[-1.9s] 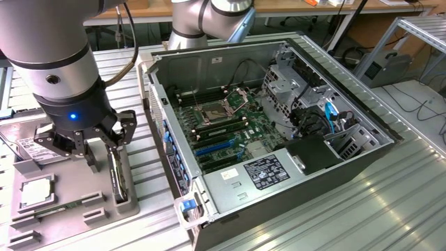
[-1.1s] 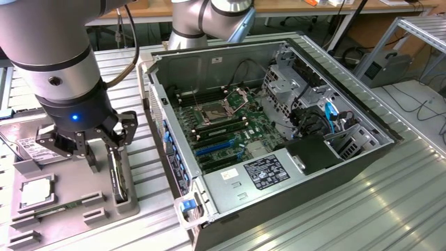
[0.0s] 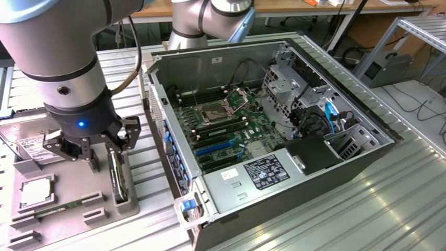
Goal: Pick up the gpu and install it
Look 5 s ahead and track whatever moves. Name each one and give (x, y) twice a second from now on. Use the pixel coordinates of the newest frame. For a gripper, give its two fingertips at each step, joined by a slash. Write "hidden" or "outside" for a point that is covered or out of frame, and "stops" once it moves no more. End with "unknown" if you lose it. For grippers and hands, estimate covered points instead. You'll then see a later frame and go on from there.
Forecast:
black two-finger gripper: (95, 169)/(121, 163) (97, 171)/(123, 165) (99, 173)/(124, 167) (100, 175)/(125, 169) (101, 176)/(125, 170) (102, 175)/(124, 170) stops

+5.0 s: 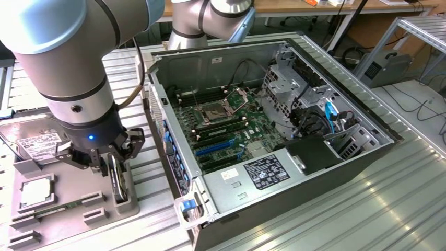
black graphics card: (117, 177) (117, 177) (117, 177) (117, 177) (117, 176) (116, 175) (116, 174) (114, 172) (114, 171) (113, 169) (111, 167)
black two-finger gripper: (105, 176)/(124, 172) (107, 176)/(122, 172) (108, 176)/(121, 172) (108, 176)/(121, 172) (108, 174)/(121, 171) (107, 173)/(120, 169) (106, 172)/(120, 168) (105, 169)/(119, 166) (104, 168)/(119, 164) (103, 166)/(118, 163) (102, 164)/(117, 160)

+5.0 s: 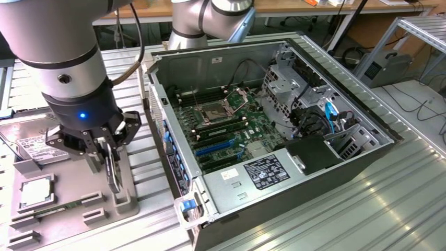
black graphics card: (111, 167) (110, 163) (109, 160) (107, 157) (106, 154) (105, 151) (103, 148) (102, 145) stops
black two-finger gripper: (102, 164)/(117, 160) (100, 160)/(116, 157) (99, 157)/(114, 153) (97, 154)/(113, 150) (95, 151)/(112, 147) (94, 148)/(111, 144) (92, 145)/(110, 141) (91, 142)/(109, 138) (90, 140)/(108, 137) stops

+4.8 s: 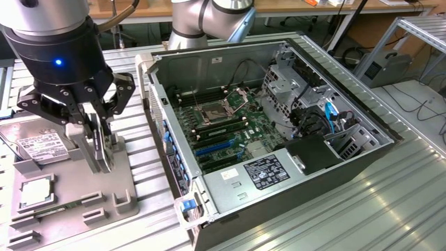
black graphics card: (100, 142) (100, 142) (100, 140) (98, 137) (98, 136) (98, 135) (98, 134) (98, 134) (97, 131) (96, 128) (95, 125)
black two-finger gripper: (89, 138)/(108, 135) (89, 138)/(108, 134) (88, 136)/(107, 132) (86, 132)/(106, 129) (86, 131)/(105, 127) (86, 130)/(105, 127) (86, 129)/(105, 126) (86, 129)/(105, 125) (84, 126)/(104, 123) (83, 123)/(103, 120) (82, 121)/(102, 117)

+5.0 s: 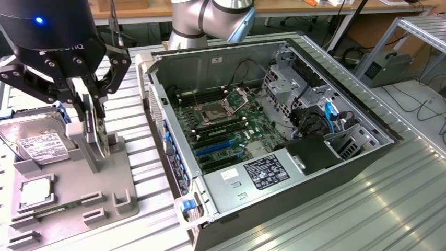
black graphics card: (95, 125) (94, 122) (93, 119) (92, 116) (91, 114) (90, 112) (89, 110) (88, 108) (87, 106) (87, 103) (86, 101)
black two-finger gripper: (82, 121)/(102, 117) (80, 117)/(101, 114) (79, 114)/(100, 111) (77, 111)/(98, 108) (76, 109)/(97, 105) (75, 107)/(96, 103) (74, 105)/(96, 102) (73, 103)/(95, 100) (71, 101)/(94, 97) (70, 98)/(93, 94) (69, 95)/(92, 91)

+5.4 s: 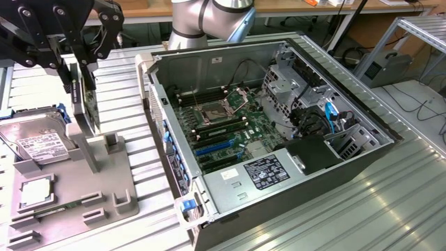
black graphics card: (85, 100) (85, 98) (85, 96) (86, 95) (98, 91) (106, 88) (116, 86) (126, 83) (137, 80) (153, 76) (162, 74)
black two-finger gripper: (68, 93)/(91, 89) (68, 91)/(91, 88) (68, 90)/(92, 87) (69, 89)/(93, 86) (83, 85)/(106, 83) (92, 84)/(114, 81) (103, 82)/(123, 79) (113, 81)/(133, 77) (123, 79)/(142, 75) (140, 75)/(158, 72) (150, 73)/(167, 70)

